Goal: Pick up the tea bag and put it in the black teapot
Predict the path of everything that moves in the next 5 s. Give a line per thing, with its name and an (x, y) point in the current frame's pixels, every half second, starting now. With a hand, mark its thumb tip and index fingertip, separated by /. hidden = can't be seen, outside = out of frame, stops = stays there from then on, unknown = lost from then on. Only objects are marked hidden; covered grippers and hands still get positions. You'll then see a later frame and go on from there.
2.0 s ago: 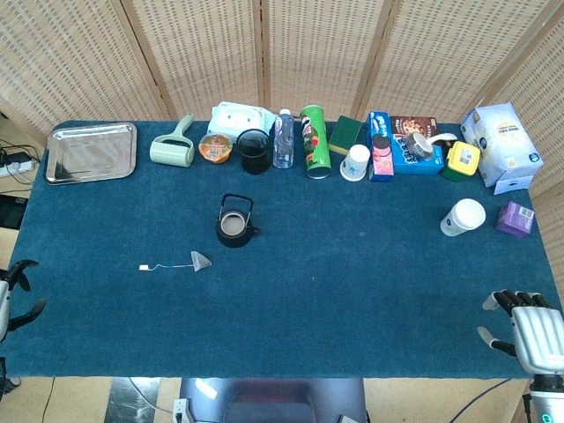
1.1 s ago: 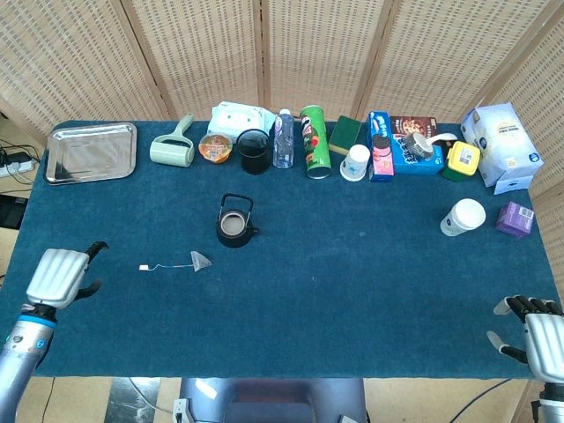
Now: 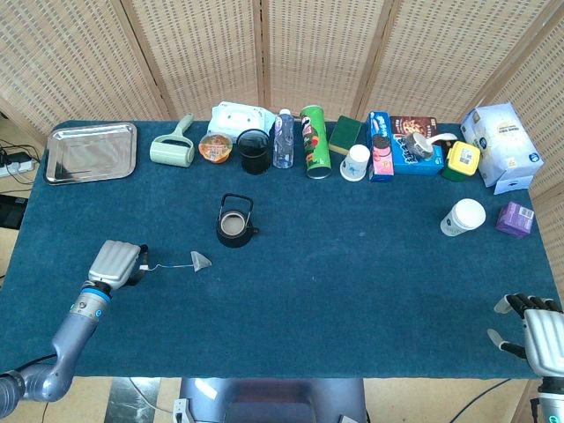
tea bag with string and tag: (196, 262) (196, 262) (196, 262) (196, 262) (196, 262) (196, 262) (196, 261) (162, 251) (190, 236) (201, 226) (216, 223)
left robot hand: (144, 272)/(146, 258) (143, 272)/(145, 262) (144, 271)/(145, 263) (144, 270)/(146, 264) (145, 269)/(146, 264) (145, 268)/(147, 263) (142, 260)/(144, 255) (145, 238)/(146, 232) (155, 219)/(157, 213) (179, 207)/(181, 202) (201, 201)/(202, 196)
right robot hand: (488, 330)/(495, 310) (491, 332)/(498, 312) (493, 333)/(500, 313) (495, 334)/(503, 314) (497, 336)/(506, 316) (498, 337)/(507, 317) (498, 337)/(507, 317) (490, 337)/(498, 317) (483, 341)/(489, 320) (484, 341)/(490, 321) (491, 340)/(498, 320)

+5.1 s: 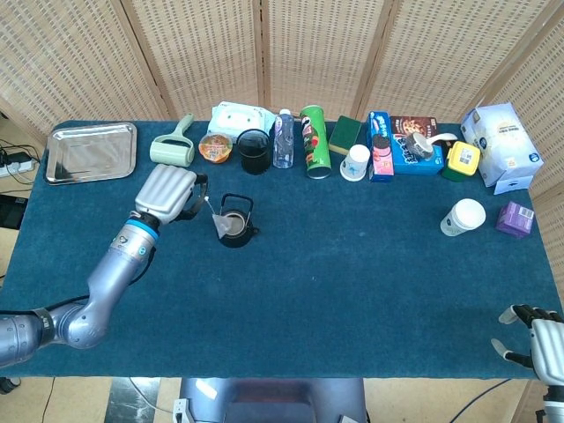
tea bag with string and tag: (220, 223) (211, 216) (224, 220) (233, 218) (232, 219) stops
left robot hand: (204, 200)/(206, 196) (207, 196)/(208, 191) (215, 194)/(217, 188) (219, 196)/(221, 191) (216, 202)/(219, 197) (213, 205)/(216, 201) (211, 212)/(213, 208) (197, 225)/(200, 219) (183, 241)/(192, 211) (191, 241)/(202, 211) (204, 235)/(215, 207)
right robot hand: (493, 340)/(500, 320) (493, 340)/(502, 320) (495, 340)/(504, 320) (487, 340)/(495, 320) (476, 340)/(482, 319) (480, 341)/(486, 320) (484, 341)/(490, 321) stops

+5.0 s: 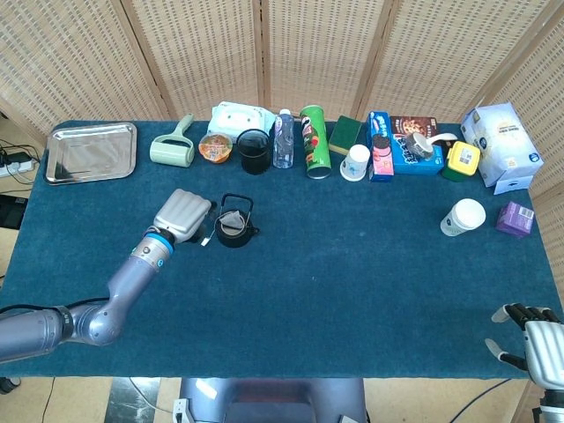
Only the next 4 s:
left robot hand: (204, 235)/(215, 207) (198, 234)/(211, 206) (205, 238)/(224, 202) (207, 244)/(224, 212) (212, 251)/(231, 220) (210, 250)/(229, 219) (207, 242)/(224, 210) (181, 238)/(194, 205) (132, 254)/(140, 219)
right robot hand: (486, 340)/(493, 320) (486, 340)/(493, 320) (488, 341)/(495, 321) (490, 342)/(498, 322) (494, 344)/(502, 324) (494, 344)/(503, 324) (493, 343)/(501, 323) (487, 336)/(494, 316) (480, 330)/(485, 309)

